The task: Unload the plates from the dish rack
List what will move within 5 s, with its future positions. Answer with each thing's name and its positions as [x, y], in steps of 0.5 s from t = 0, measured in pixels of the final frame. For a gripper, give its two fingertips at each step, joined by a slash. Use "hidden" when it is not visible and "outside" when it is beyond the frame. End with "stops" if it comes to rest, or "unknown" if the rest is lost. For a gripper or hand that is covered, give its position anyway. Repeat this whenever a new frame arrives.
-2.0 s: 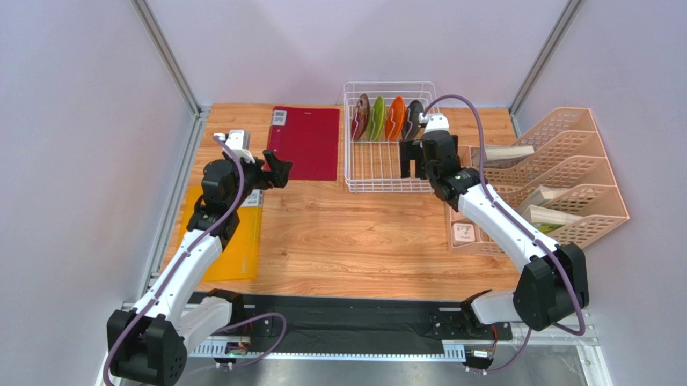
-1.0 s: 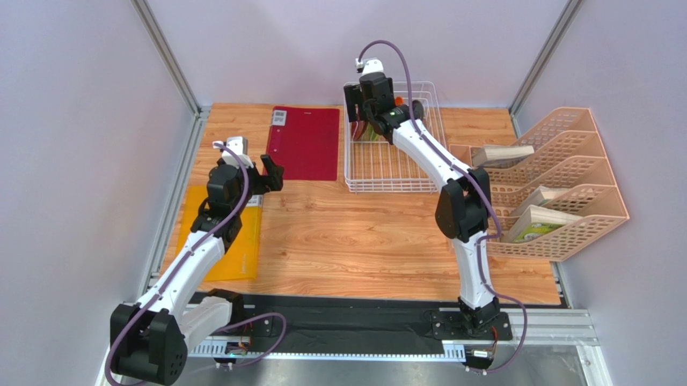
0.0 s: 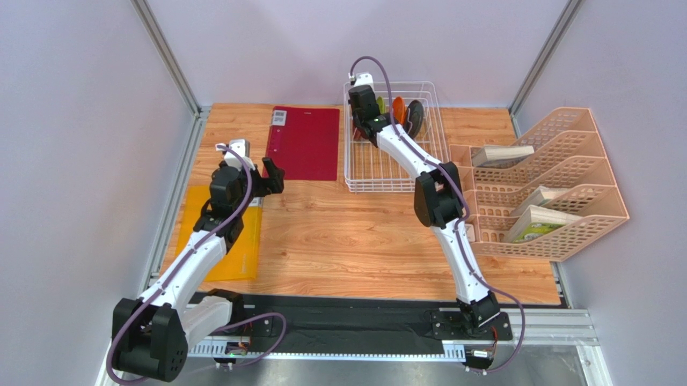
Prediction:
dark red floral plate: [361, 117] [361, 116] [362, 116] [379, 128] [362, 160] [345, 169] [341, 170] [337, 177] [329, 187] [318, 199] [310, 216]
robot's left gripper: [255, 172]/[282, 170] [255, 174]/[282, 172] [256, 176]/[283, 173] [281, 169]/[303, 169] [308, 165]/[321, 165] [325, 167]/[330, 167] [322, 163]/[322, 163] [316, 168]/[316, 168] [309, 179]/[309, 179] [298, 187]/[298, 187] [290, 211]/[290, 211]
robot's right gripper: [363, 117]/[369, 115] [365, 115]/[366, 115] [373, 108]/[375, 108] [396, 123]/[398, 123] [376, 158]/[378, 158] [353, 166]/[355, 167] [351, 167]/[354, 167] [344, 171]/[352, 171] [352, 165]/[362, 167] [371, 144]/[382, 146] [380, 125]/[392, 128]

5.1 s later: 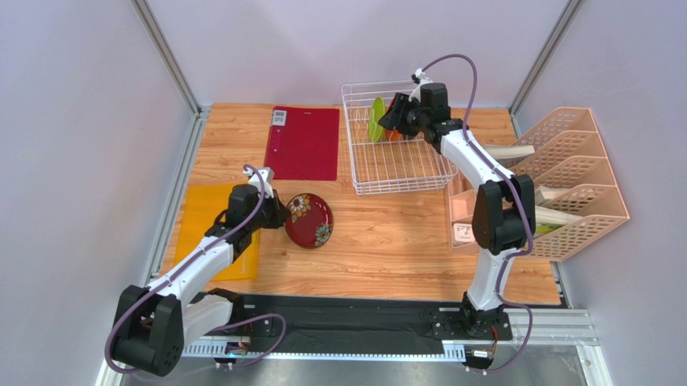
lime green plate: [377, 119] [377, 119] [377, 119] [377, 119] [376, 118] [379, 114] [375, 126] [343, 159] [333, 166] [328, 169] [327, 170]
robot's left gripper: [289, 212]/[289, 212] [291, 211]/[291, 211] [283, 216]/[287, 216] [275, 226]/[288, 224] [260, 211]/[287, 207] [261, 206]/[288, 203] [283, 189]/[306, 188] [300, 179]/[319, 178] [308, 169]/[317, 168] [308, 165]/[308, 165] [309, 169]/[312, 168]
robot's right gripper: [380, 123]/[392, 125] [382, 113]/[395, 114] [376, 120]/[389, 120] [380, 121]/[389, 120] [383, 120]/[384, 120] [392, 112]/[393, 112] [391, 141]/[392, 141] [356, 161]/[356, 161] [344, 167]/[345, 167] [342, 168]/[342, 168] [340, 171]/[340, 171]

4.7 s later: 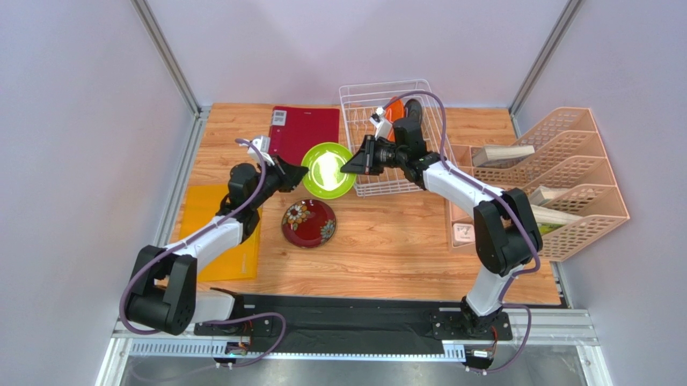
lime green plate: [327, 170] [327, 169] [331, 175] [324, 181] [309, 196] [306, 211] [309, 216] [312, 220] stops
robot's left gripper: [307, 168]/[308, 168] [310, 166]/[310, 166] [313, 168]/[313, 168] [304, 174]/[304, 174] [288, 188]/[288, 188] [286, 208]/[286, 208] [289, 211]/[289, 211] [283, 221]/[292, 219] [275, 214]/[296, 211] [275, 205]/[301, 205] [279, 199]/[305, 199]
robot's right gripper: [341, 170]/[341, 171] [341, 170]/[341, 170] [327, 175]/[335, 176] [337, 164]/[350, 164] [364, 153]/[380, 153] [379, 142]/[396, 143] [397, 130]/[415, 132] [393, 120]/[410, 122] [398, 116]/[403, 116] [403, 117]/[405, 117] [413, 110]/[415, 110]

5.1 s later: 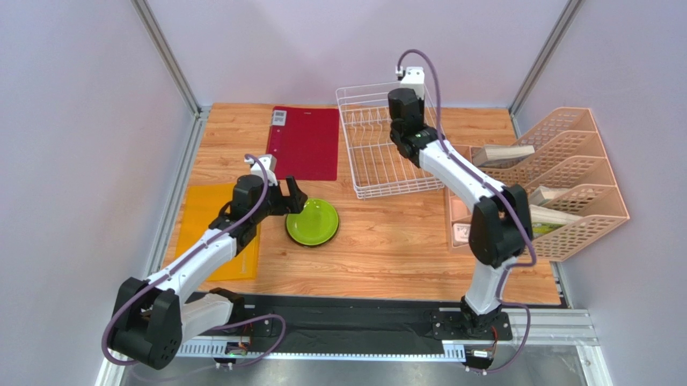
orange plate: hidden [370, 159] [347, 168] [334, 171] [330, 169] [325, 179] [307, 192] [306, 216] [311, 216] stops
robot's left gripper: [280, 196]/[306, 196] [299, 183]/[321, 184] [308, 174]/[328, 175] [312, 170]/[328, 171] [317, 164]/[317, 164] [309, 172]/[309, 172] [291, 186]/[291, 186] [291, 209]/[291, 209] [295, 210]/[297, 210] [287, 218]/[307, 217] [284, 213]/[307, 213]
robot's right gripper: [414, 110]/[416, 110] [384, 157]/[385, 157] [361, 164]/[363, 164] [347, 167]/[348, 167] [342, 165]/[343, 165] [339, 171]/[346, 172] [365, 150]/[376, 150] [383, 148]/[394, 150] [399, 137]/[413, 139] [404, 112]/[423, 115] [410, 114]/[423, 116]

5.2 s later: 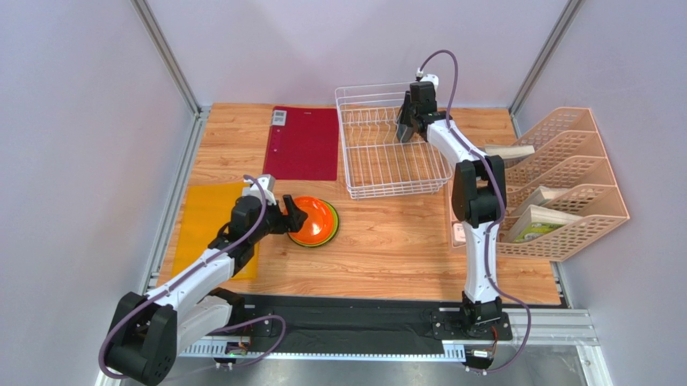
dark teal plate: [407, 121] [406, 121] [402, 121] hidden hidden [377, 146] [340, 170] [324, 173] [321, 174] [313, 189] [306, 206]
robot's left gripper: [284, 214]/[306, 214] [278, 222]/[302, 221] [275, 219]/[299, 217] [267, 209]/[294, 207] [277, 202]/[303, 201] [294, 187]/[317, 188] [299, 177]/[321, 177] [309, 167]/[316, 167] [309, 164]/[310, 164] [298, 178]/[299, 178] [292, 196]/[294, 196]
robot's right gripper: [407, 117]/[418, 119] [410, 120]/[414, 121] [410, 119]/[412, 120] [416, 117]/[418, 117] [423, 121]/[425, 121] [382, 151]/[384, 151] [352, 167]/[353, 167] [332, 172]/[333, 172] [329, 169]/[332, 170] [329, 171]/[336, 172] [347, 156]/[355, 156]

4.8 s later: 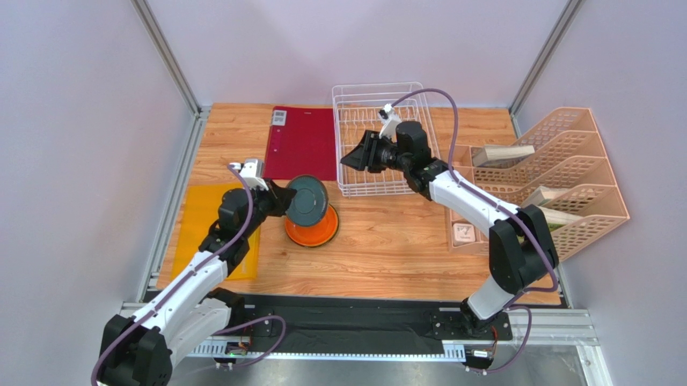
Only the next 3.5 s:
dark teal plate: [306, 200] [305, 214] [306, 218] [310, 215] [311, 221] stops
robot's left gripper: [292, 189]/[294, 189] [292, 203]/[294, 203] [294, 206]/[295, 206] [296, 204]/[299, 204] [286, 214]/[298, 212] [271, 207]/[295, 205] [256, 173]/[284, 173] [245, 164]/[276, 165]
robot's right gripper: [341, 161]/[349, 162] [355, 153]/[364, 153] [359, 152]/[368, 152] [363, 152]/[372, 153] [365, 152]/[373, 153] [370, 155]/[380, 155] [399, 150]/[423, 149] [419, 149]/[447, 149]

